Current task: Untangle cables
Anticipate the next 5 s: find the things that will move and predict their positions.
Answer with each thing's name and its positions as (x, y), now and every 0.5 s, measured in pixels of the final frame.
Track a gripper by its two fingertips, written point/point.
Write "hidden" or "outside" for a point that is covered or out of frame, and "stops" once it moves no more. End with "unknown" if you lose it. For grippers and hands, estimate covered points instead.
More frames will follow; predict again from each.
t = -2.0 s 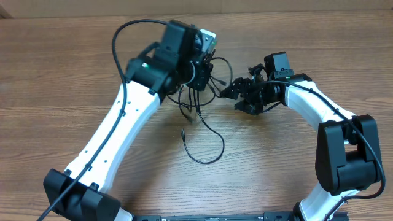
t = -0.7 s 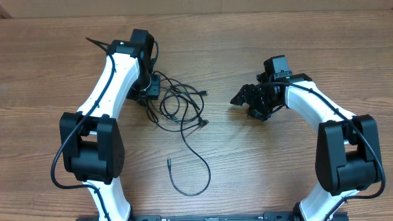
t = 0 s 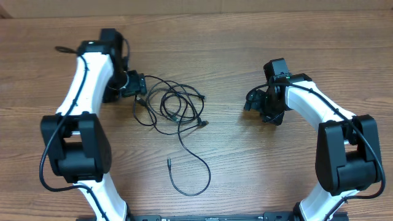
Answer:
robot's left gripper: (119, 101)/(144, 94) (141, 93)/(156, 85) (146, 101)/(169, 98) (131, 84)/(156, 81) (170, 99)/(176, 98) (171, 110)/(175, 110) (169, 108)/(176, 108) (162, 102)/(174, 102) (159, 109)/(170, 109) (154, 108)/(166, 108) (158, 112)/(166, 112)
robot's right gripper: (248, 109)/(267, 120) (234, 107)/(255, 117) (230, 105)/(254, 116) (234, 104)/(258, 115) stops

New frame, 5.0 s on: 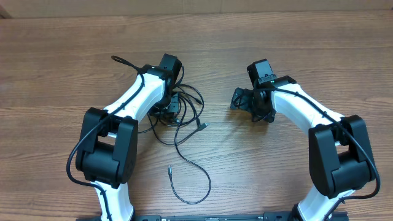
black cable with large USB plug: (174, 114) (178, 114) (181, 114) (182, 114) (180, 114) stops
black cable with small plugs: (160, 104) (168, 104) (175, 103) (178, 103) (173, 103) (170, 104) (168, 103) (168, 103) (168, 103) (169, 104) (171, 105)
robot's left gripper: (158, 112)/(166, 112) (174, 110)/(178, 110) (185, 109)/(185, 109) (178, 110)/(187, 109) (164, 105)/(173, 105) (162, 106)/(168, 106) (174, 103)/(180, 102) (167, 102)/(169, 101) (163, 104)/(166, 104) (167, 113)/(171, 112) (165, 117)/(172, 114)

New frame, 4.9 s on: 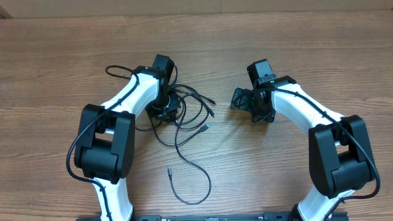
robot's left gripper: (166, 117)/(172, 114) (169, 118)/(174, 116) (172, 116)/(172, 116) (172, 102)/(173, 101) (170, 115)/(174, 113) (170, 113)/(170, 112) (169, 100)/(169, 100) (169, 80)/(169, 80) (178, 98)/(178, 98) (177, 102)/(178, 102) (179, 112)/(179, 112)

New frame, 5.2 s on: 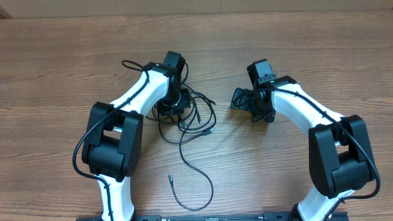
robot's left gripper: (181, 112)/(181, 112) (173, 106)/(176, 105) (172, 102)/(174, 101) (178, 100)/(180, 100) (177, 100)/(179, 99) (177, 101)/(181, 100) (181, 100)/(181, 100) (174, 98)/(175, 98) (165, 101)/(165, 101) (169, 107)/(169, 107) (172, 103)/(172, 103)

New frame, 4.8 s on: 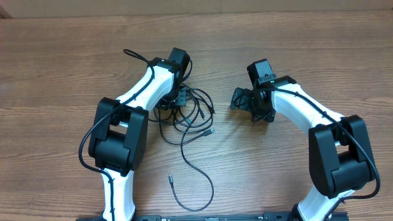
long coiled black cable: (191, 143) (193, 141) (193, 141) (193, 141) (193, 141) (194, 139) (195, 138) stops
black cable with large USB plug: (183, 117) (184, 115) (184, 115) (184, 114) (184, 113) (186, 110) (189, 104) (187, 102) (167, 106) (160, 107) (160, 107)
black cable with small plugs: (179, 103) (180, 101) (180, 101) (180, 101) (180, 100) (181, 96) (188, 79) (184, 70) (160, 61) (147, 63) (146, 66)
robot's left gripper: (171, 106)/(171, 106) (175, 100)/(176, 100) (173, 100)/(176, 100) (172, 98)/(174, 98) (174, 98)/(174, 98) (183, 91)/(183, 91) (184, 72)/(184, 72) (179, 59)/(179, 58) (149, 42)/(149, 42) (144, 46)/(144, 46) (143, 49)/(143, 49)
robot's right gripper: (235, 104)/(260, 115) (235, 104)/(260, 115) (235, 104)/(260, 115) (235, 104)/(260, 115) (235, 104)/(260, 115) (235, 104)/(260, 115) (235, 104)/(260, 115) (233, 100)/(257, 111) (221, 104)/(238, 112) (218, 96)/(227, 105) (213, 98)/(219, 105)

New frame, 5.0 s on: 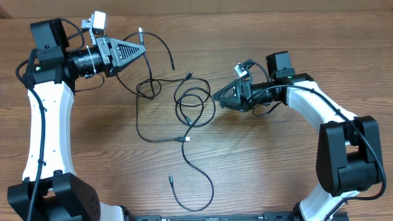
black cable with large USB plug: (160, 107) (160, 107) (160, 107) (160, 107) (160, 108) (160, 110) (162, 112) (170, 117) (181, 123) (189, 127) (189, 127)
black cable with small plugs: (146, 66) (153, 74) (153, 74) (155, 78) (161, 96) (171, 93) (192, 83) (219, 77) (237, 79) (252, 80) (253, 79)
robot's left gripper: (143, 49)/(143, 49) (153, 54)/(153, 54) (156, 56)/(156, 56) (155, 54)/(155, 54) (139, 69)/(151, 50) (133, 90)/(154, 76) (140, 94)/(165, 85) (141, 94)/(165, 86) (160, 97)/(178, 85) (196, 96)/(212, 101) (233, 99)/(248, 117)
robot's right gripper: (213, 98)/(219, 105) (178, 103)/(182, 96) (153, 100)/(161, 91) (156, 95)/(156, 95) (173, 101)/(173, 101) (182, 82)/(182, 82) (206, 30)/(206, 30) (283, 1)/(283, 1) (265, 15)/(265, 15) (259, 5)/(259, 5) (259, 4)/(259, 4)

